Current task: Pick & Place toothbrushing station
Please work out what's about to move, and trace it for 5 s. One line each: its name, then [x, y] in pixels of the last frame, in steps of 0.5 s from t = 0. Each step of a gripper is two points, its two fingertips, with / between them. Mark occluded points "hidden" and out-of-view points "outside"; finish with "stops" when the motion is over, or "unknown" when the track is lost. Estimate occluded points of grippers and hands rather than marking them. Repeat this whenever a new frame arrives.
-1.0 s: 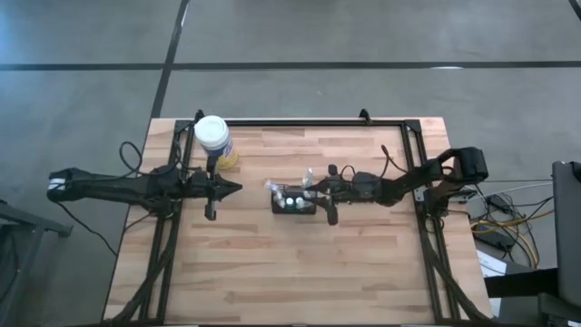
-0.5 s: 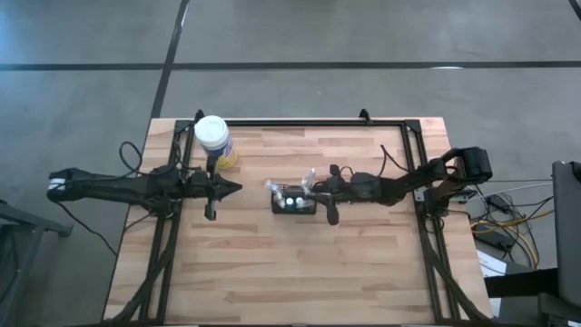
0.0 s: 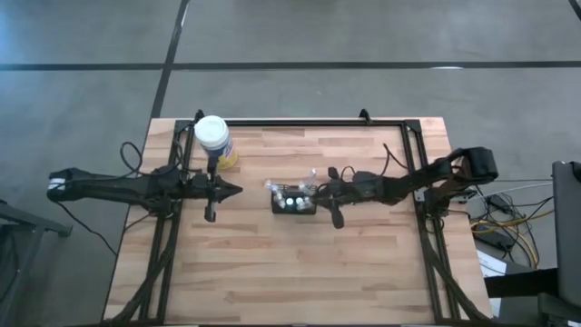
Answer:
robot's left gripper: [241, 187]/[241, 188] [241, 187]/[241, 188] [239, 186]/[239, 186] [229, 178]/[229, 178] [225, 176]/[225, 176] [227, 181]/[227, 181] [229, 189]/[229, 189] stops
robot's right gripper: [307, 200]/[307, 198] [309, 197]/[309, 193] [320, 191]/[320, 186] [347, 184]/[347, 184] [365, 181]/[365, 180] [369, 178]/[369, 178] [367, 176]/[367, 176] stops

